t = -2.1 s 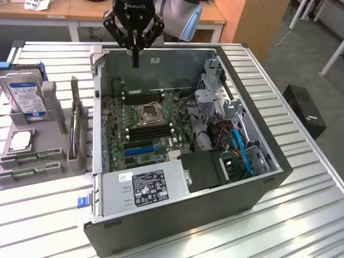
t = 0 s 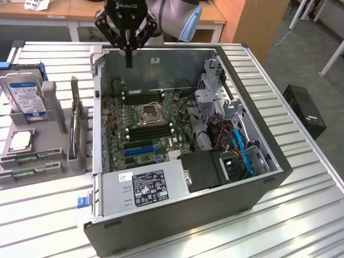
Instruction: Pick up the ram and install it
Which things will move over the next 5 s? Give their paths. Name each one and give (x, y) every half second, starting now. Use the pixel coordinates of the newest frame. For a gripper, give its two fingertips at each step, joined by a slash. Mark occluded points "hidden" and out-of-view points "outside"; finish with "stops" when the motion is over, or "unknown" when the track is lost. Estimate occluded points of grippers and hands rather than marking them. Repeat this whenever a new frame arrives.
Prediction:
black Robotiq gripper: (127, 68)/(131, 68) (121, 68)/(125, 68) (114, 68)/(118, 68) (106, 69)/(109, 69) (96, 69)/(99, 69) (85, 70)/(88, 70) (74, 70)/(78, 70) (63, 71)/(67, 71) (51, 72)/(55, 71) (40, 72)/(44, 72) (28, 73)/(32, 72)

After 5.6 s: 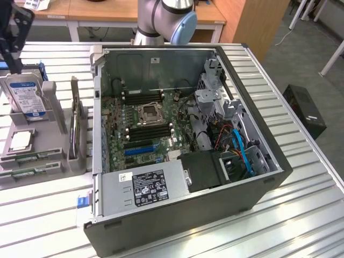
black Robotiq gripper: (14, 74)/(18, 73) (10, 74)/(14, 73) (5, 74)/(9, 74) (1, 75)/(6, 75) (1, 79)/(4, 78) (0, 82)/(3, 82) stops

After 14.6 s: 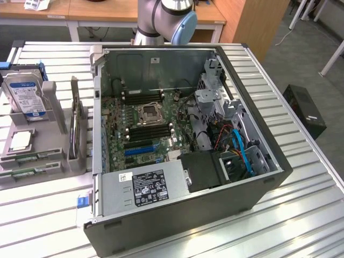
black Robotiq gripper: (0, 85)/(0, 83) (0, 85)/(0, 83) (0, 85)/(0, 83) (0, 86)/(0, 84) (0, 87)/(0, 85) (0, 89)/(0, 87) (0, 93)/(0, 91) (0, 97)/(0, 95) (0, 101)/(1, 99) (2, 105)/(3, 103) (4, 110)/(5, 107)

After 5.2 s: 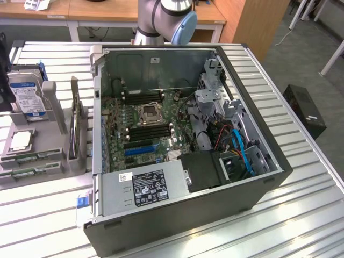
black Robotiq gripper: (5, 111)/(5, 109) (7, 115)/(8, 113) (9, 119)/(10, 117) (11, 123)/(12, 121) (13, 126)/(14, 124) (15, 130)/(16, 128) (17, 133)/(18, 131) (19, 136)/(20, 134) (21, 139)/(22, 137) (23, 142)/(24, 140) (24, 144)/(25, 142)

